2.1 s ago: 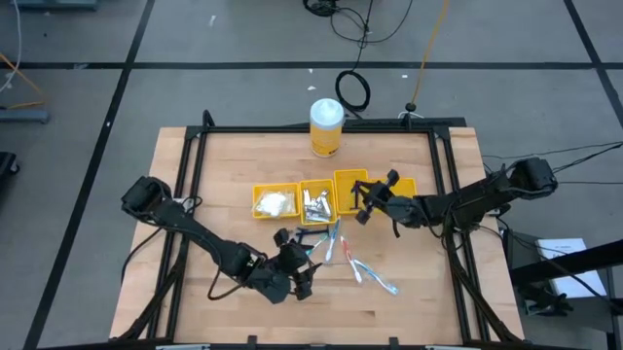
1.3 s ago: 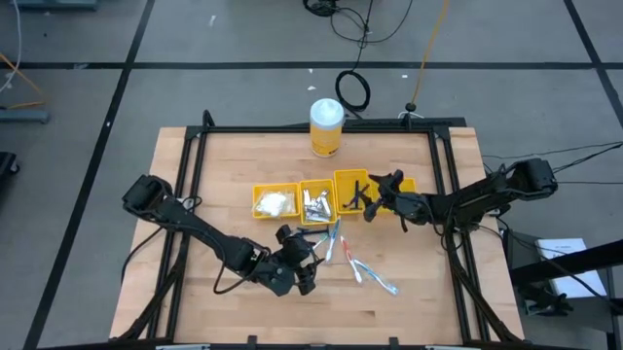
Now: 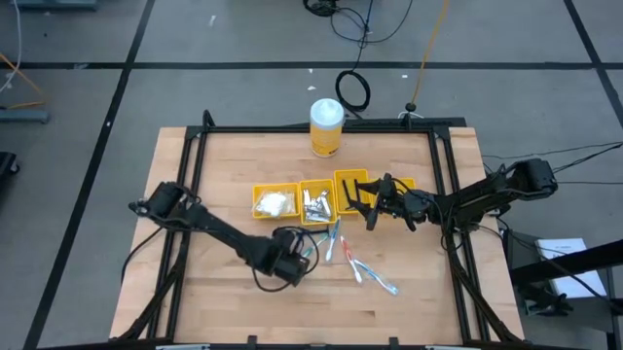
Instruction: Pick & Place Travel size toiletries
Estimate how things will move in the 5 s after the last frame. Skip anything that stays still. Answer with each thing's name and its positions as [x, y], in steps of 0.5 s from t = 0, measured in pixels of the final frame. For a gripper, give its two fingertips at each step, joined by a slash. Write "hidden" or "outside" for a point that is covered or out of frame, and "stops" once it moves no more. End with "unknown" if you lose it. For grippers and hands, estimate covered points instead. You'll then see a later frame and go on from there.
dark blue disposable razor: hidden hidden hidden hidden hidden hidden hidden [288, 256] [315, 247] [344, 237] [349, 231]
robot's left gripper: [284, 251]/[295, 257] [277, 253]/[289, 260] [275, 247]/[287, 253] [277, 244]/[289, 249] [269, 256]/[280, 264] [270, 252]/[282, 258] [273, 255]/[278, 257] [276, 264]/[276, 264] [312, 252]/[312, 253] [342, 238]/[343, 238] [344, 235]/[345, 235]
robot's right gripper: [348, 199]/[354, 185] [348, 199]/[354, 185] [348, 199]/[354, 185] [348, 199]/[354, 185] [348, 199]/[354, 185] [348, 199]/[354, 186] [348, 199]/[354, 186] [348, 199]/[354, 186] [347, 213]/[348, 198] [347, 241]/[345, 221] [347, 238]/[345, 224]

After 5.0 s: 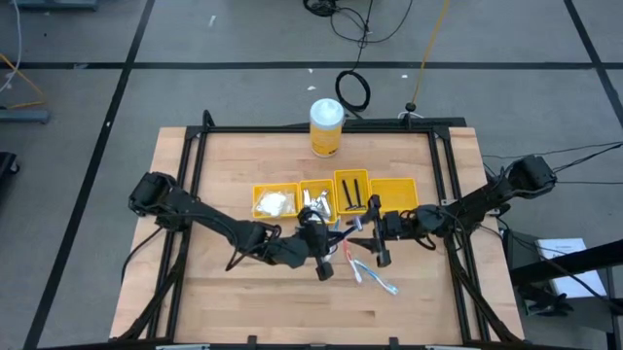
dark blue disposable razor: [349, 231] [347, 236] [354, 219] [362, 203] [367, 193] [366, 193] [364, 194] [362, 198] stops
robot's left gripper: [344, 235]/[345, 235] [347, 241]/[348, 243] [338, 238]/[344, 254] [317, 229]/[327, 249] [301, 229]/[313, 245] [302, 230]/[313, 245] [299, 229]/[311, 244] [299, 230]/[311, 245] [299, 230]/[311, 245] [299, 231]/[310, 247] [315, 315]/[306, 339]
robot's right gripper: [347, 238]/[345, 224] [346, 234]/[345, 231] [342, 221]/[342, 219] [351, 194]/[352, 193] [358, 185]/[359, 184] [356, 188]/[358, 185] [353, 190]/[361, 181] [349, 194]/[358, 181] [353, 190]/[363, 178] [345, 213]/[347, 198] [346, 224]/[345, 208]

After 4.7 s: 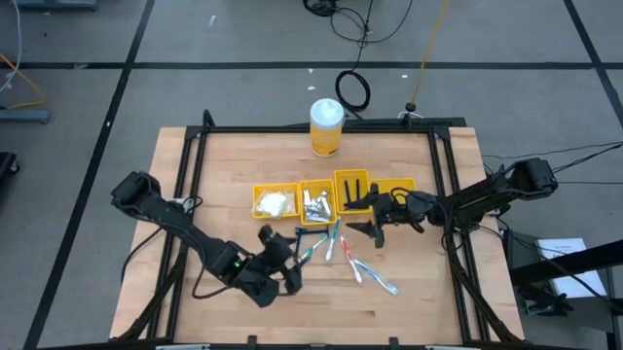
robot's left gripper: [302, 238]/[312, 256] outside outside outside outside outside outside stops
robot's right gripper: [346, 223]/[345, 207] [346, 224]/[345, 208] [346, 224]/[345, 208] [346, 224]/[345, 208] [346, 224]/[345, 208] [346, 224]/[345, 208] [346, 224]/[345, 208] [346, 224]/[345, 208] [346, 224]/[345, 208] [361, 256]/[351, 242] [372, 265]/[358, 252]

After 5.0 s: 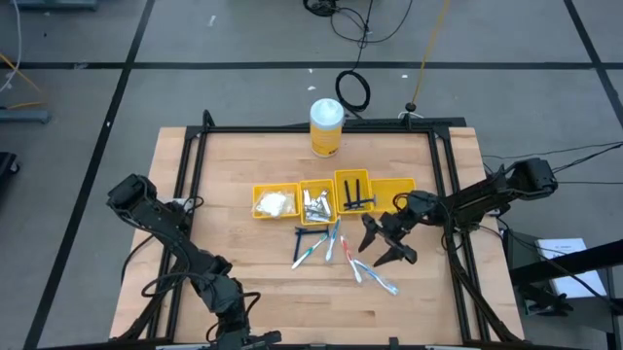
robot's left gripper: outside outside outside outside outside outside outside [334, 279]/[330, 301] [312, 259]/[315, 279] [295, 242]/[305, 256] [286, 238]/[299, 248]

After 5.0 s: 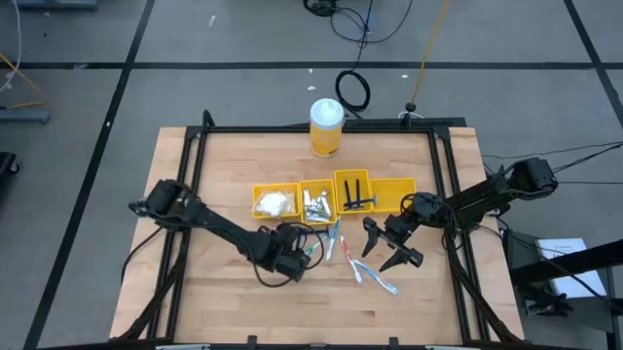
dark blue disposable razor: [298, 244] hidden hidden hidden [296, 240] [322, 218] [333, 206] [338, 199] [342, 193] stops
robot's left gripper: [286, 238]/[299, 248] [286, 237]/[299, 245] [286, 245]/[293, 250] [289, 251]/[289, 251] [292, 251]/[292, 251] [320, 225]/[321, 225] [346, 197]/[347, 198] [349, 190]/[353, 194] [350, 216]/[354, 228] [315, 237]/[322, 250] [304, 235]/[310, 244]

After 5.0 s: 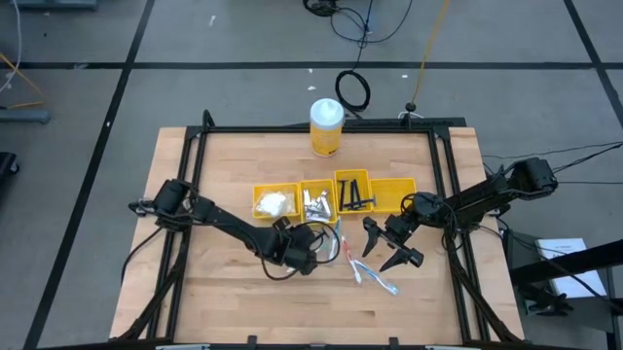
dark blue disposable razor: [313, 240] [313, 241] [316, 238] [332, 222] [345, 209] [350, 202] [354, 196] stops
robot's left gripper: [304, 235]/[310, 244] [303, 245]/[306, 250] [300, 251]/[301, 252] [317, 250]/[318, 251] [345, 207]/[345, 207] [351, 190]/[353, 192] [350, 191]/[354, 194] [341, 247]/[341, 258] [306, 267]/[307, 278] [304, 272]/[302, 284] [307, 258]/[307, 269]
robot's right gripper: [378, 269]/[362, 257] [378, 269]/[362, 257] [378, 269]/[362, 257] [378, 269]/[362, 256] [385, 274]/[367, 261] [385, 274]/[367, 261] [384, 274]/[367, 261] [358, 266]/[350, 250] [370, 279]/[371, 262] [373, 282]/[377, 266] [377, 277]/[378, 276]

